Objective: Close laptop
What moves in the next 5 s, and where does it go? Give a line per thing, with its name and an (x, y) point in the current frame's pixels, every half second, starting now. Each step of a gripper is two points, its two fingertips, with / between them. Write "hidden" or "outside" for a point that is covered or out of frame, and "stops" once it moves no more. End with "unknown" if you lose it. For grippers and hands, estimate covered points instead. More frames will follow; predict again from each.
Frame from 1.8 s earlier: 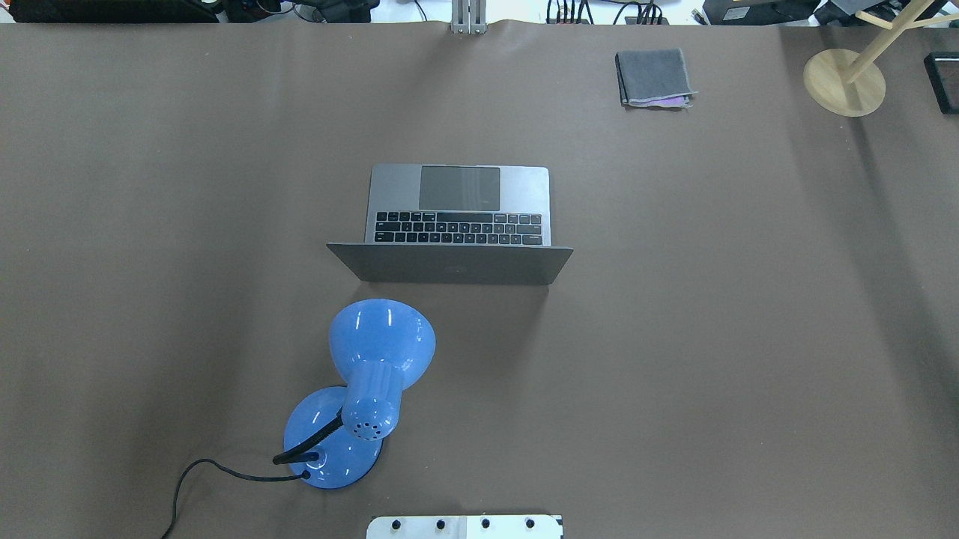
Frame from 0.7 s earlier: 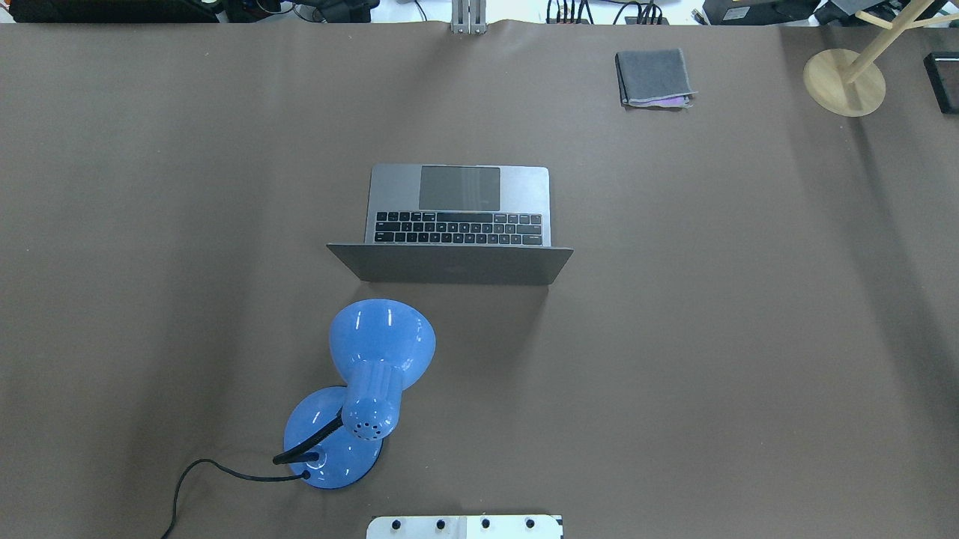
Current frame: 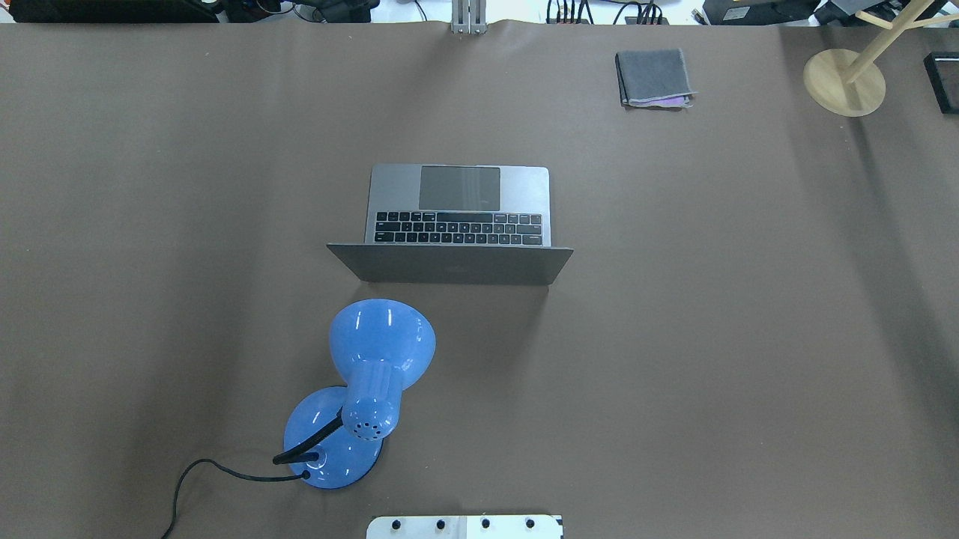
robot's left gripper: outside outside outside outside outside (62, 222)/(64, 221) (231, 263)/(231, 263) (295, 303)/(295, 303) (353, 287)/(353, 287) (357, 268)/(357, 268) (361, 248)/(361, 248)
robot's right gripper: outside outside outside outside (910, 200)/outside (771, 226)/(818, 228) (670, 282)/(691, 283) (590, 308)/(590, 308) (569, 275)/(569, 275) (552, 244)/(552, 244) (553, 234)/(553, 234)

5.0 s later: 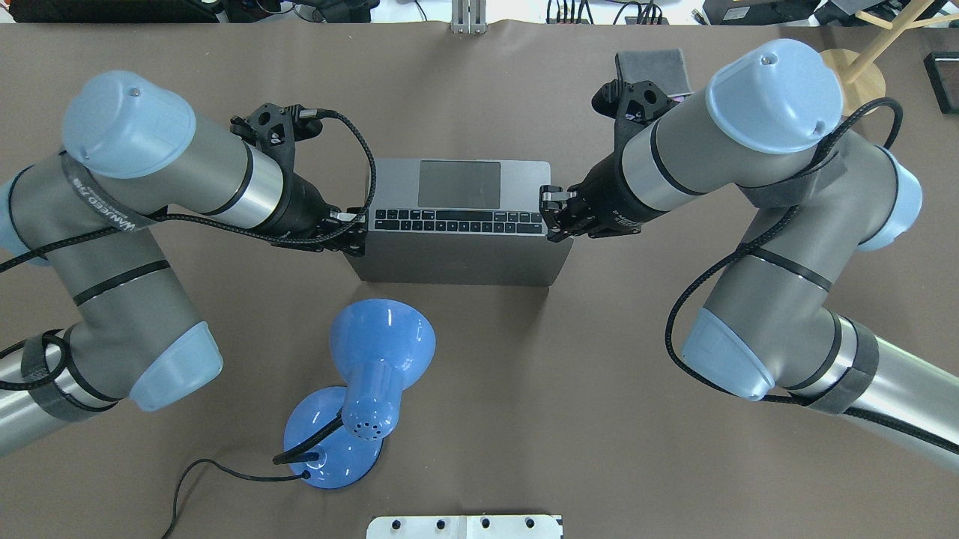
robot's left gripper: (361, 248)/(361, 248) (360, 236)/(360, 236) (366, 222)/(366, 222) (369, 186)/(369, 186) (375, 167)/(375, 167) (382, 159)/(382, 159) (383, 158)/(383, 158) (383, 155)/(383, 155) (313, 115)/(331, 115) (66, 124)/(126, 137) outside
robot's right gripper: (553, 234)/(553, 234) (551, 222)/(551, 222) (553, 228)/(553, 228) (549, 210)/(549, 210) (535, 167)/(535, 167) (519, 143)/(519, 143) (528, 153)/(528, 153) (528, 160)/(528, 160) (576, 116)/(587, 121) (786, 101)/(836, 114) outside

